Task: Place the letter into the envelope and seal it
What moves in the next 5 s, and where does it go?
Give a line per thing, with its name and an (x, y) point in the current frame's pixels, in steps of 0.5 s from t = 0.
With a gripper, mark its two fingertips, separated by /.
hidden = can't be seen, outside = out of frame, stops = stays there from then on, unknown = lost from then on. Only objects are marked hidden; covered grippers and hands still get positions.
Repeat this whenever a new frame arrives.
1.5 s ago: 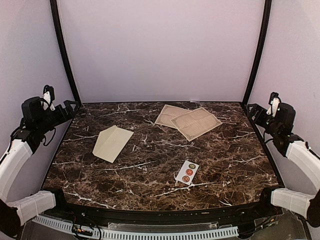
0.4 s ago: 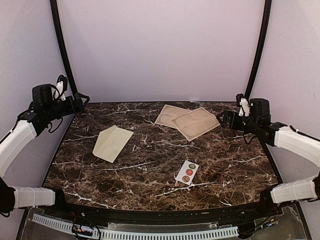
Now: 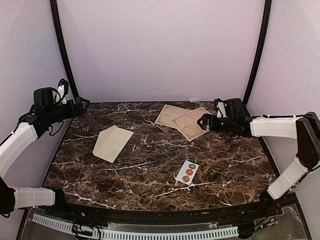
lined letter paper: (196, 124) (196, 124) (197, 125) (198, 132) (202, 148) (202, 148) (202, 148) (202, 148) (202, 148) (202, 148) (200, 151)
sheet of seal stickers: (187, 173) (187, 173) (187, 173) (187, 173) (186, 178) (186, 179) (186, 179) (186, 179) (186, 179) (186, 179) (179, 183)
robot's left gripper: (75, 107)/(89, 102) (74, 107)/(88, 102) (75, 107)/(89, 103) (75, 108)/(89, 103) (76, 109)/(90, 104) (108, 126)/(122, 122) (146, 141)/(160, 135) (159, 142)/(172, 135) (160, 147)/(173, 141) (165, 149)/(175, 143) (168, 150)/(177, 144)
robot's right gripper: (198, 122)/(213, 125) (184, 125)/(199, 127) (182, 131)/(196, 133) (187, 142)/(201, 145) (190, 162)/(204, 165) (201, 135)/(217, 140) (222, 129)/(235, 137) (219, 122)/(231, 129) (223, 124)/(234, 130) (218, 129)/(227, 134) (213, 137)/(219, 141)

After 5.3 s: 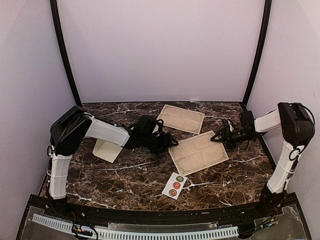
lined letter paper: (198, 153) (199, 154) (201, 150) (196, 140) (191, 131) (186, 125) (185, 125) (180, 119) (174, 85) (178, 78) (181, 80)
sheet of seal stickers: (174, 186) (172, 187) (173, 186) (178, 178) (183, 170) (187, 164) stops
robot's left gripper: (168, 150)/(178, 144) (168, 150)/(178, 144) (163, 144)/(175, 140) (147, 96)/(163, 92) (163, 81)/(175, 84) (178, 91)/(189, 100) (182, 115)/(184, 118) (180, 117)/(180, 117) (164, 68)/(164, 68) (170, 68)/(170, 68) (171, 70)/(171, 70)
robot's right gripper: (211, 140)/(217, 145) (212, 144)/(214, 147) (215, 134)/(215, 134) (216, 108)/(216, 108) (207, 98)/(207, 98) (202, 107)/(202, 107) (200, 110)/(200, 110) (204, 97)/(207, 98) (224, 84)/(225, 85) (219, 101)/(215, 99) (207, 104)/(203, 102)

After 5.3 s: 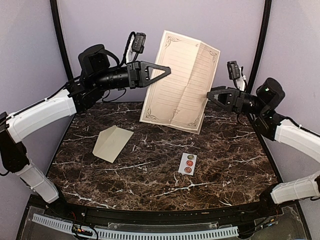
lined letter paper: (181, 82) (184, 87) (185, 87) (185, 86) (179, 89) (151, 98) (152, 124) (166, 142) (171, 144) (170, 142) (174, 135)
robot's left gripper: (170, 71)/(170, 71) (168, 75)/(168, 75) (164, 82)/(166, 83) (164, 99)/(165, 100) (158, 99)/(158, 99) (139, 92)/(139, 92) (139, 118)/(139, 118) (158, 138)/(158, 138) (160, 134)/(160, 134) (160, 133)/(159, 135) (141, 105)/(140, 110)
robot's right gripper: (207, 95)/(203, 93) (205, 91)/(205, 91) (203, 93)/(203, 93) (205, 87)/(205, 87) (211, 90)/(209, 89) (220, 86)/(222, 87) (206, 89)/(211, 91) (192, 118)/(192, 117) (185, 140)/(183, 138) (182, 139)/(182, 139) (186, 132)/(186, 132)

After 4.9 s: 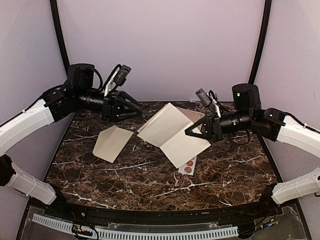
lined letter paper: (174, 136) (174, 134) (176, 134) (181, 140) (180, 139) (179, 135) (179, 124) (179, 115) (177, 121) (175, 132) (176, 128)
robot's left gripper: (143, 108)/(142, 113) (145, 100)/(148, 104) (167, 119)/(168, 125) (173, 127)/(173, 132) (174, 128)/(173, 131) (174, 129)/(174, 129) (168, 116)/(168, 116) (167, 112)/(167, 112) (168, 109)/(170, 112) (174, 116)/(175, 117) (175, 115)/(175, 115)
robot's right gripper: (186, 132)/(186, 132) (188, 127)/(188, 127) (184, 125)/(184, 125) (183, 124)/(182, 124) (182, 124)/(182, 124) (184, 124)/(184, 121) (201, 113)/(201, 109) (188, 116)/(188, 115) (182, 115)/(182, 115) (180, 129)/(180, 128) (183, 126)/(183, 125)

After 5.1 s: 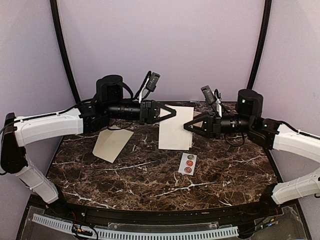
lined letter paper: (176, 127) (173, 110) (171, 99) (170, 98) (168, 106) (170, 123) (173, 140) (169, 137) (161, 117) (155, 102) (156, 102)
robot's left gripper: (175, 113)/(175, 113) (167, 97)/(167, 97) (162, 88)/(162, 88) (159, 89)/(159, 89) (156, 97)/(157, 95) (135, 97)/(144, 93) (157, 120)/(164, 124) (163, 130)/(163, 130) (150, 110)/(150, 110) (143, 100)/(143, 99) (143, 101)/(143, 101)
robot's right gripper: (185, 126)/(185, 123) (196, 113)/(199, 114) (196, 109)/(197, 115) (182, 108)/(183, 114) (176, 104)/(176, 104) (180, 112)/(180, 111) (178, 133)/(178, 133) (175, 133)/(175, 132) (179, 119)/(183, 122) (175, 106)/(175, 111) (171, 104)/(171, 104)

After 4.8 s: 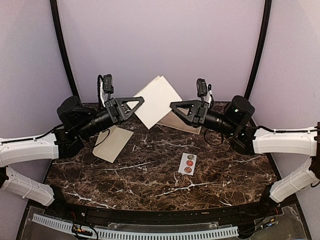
lined letter paper: (155, 102) (157, 102) (157, 114) (156, 120) (154, 122) (164, 121) (174, 119) (178, 122) (178, 125) (178, 128) (178, 131)
cream envelope: (113, 143) (113, 143) (113, 143) (113, 143) (113, 143) (113, 143) (113, 143) (113, 143) (114, 146) (125, 158) (142, 167)
robot's left gripper: (143, 99)/(143, 99) (139, 109)/(143, 105) (138, 106)/(146, 105) (149, 118)/(151, 118) (150, 117)/(150, 117) (147, 113)/(149, 113) (104, 123)/(117, 120) (98, 131)/(108, 131) (104, 138)/(105, 138) (113, 154)/(113, 153) (128, 158)/(129, 158)
robot's right gripper: (171, 104)/(171, 107) (173, 101)/(173, 102) (172, 111)/(172, 111) (169, 118)/(169, 118) (168, 117)/(169, 117) (162, 120)/(162, 120) (180, 119)/(180, 119) (183, 126)/(183, 126) (183, 127)/(183, 127) (183, 131)/(183, 131) (183, 134)/(183, 134)

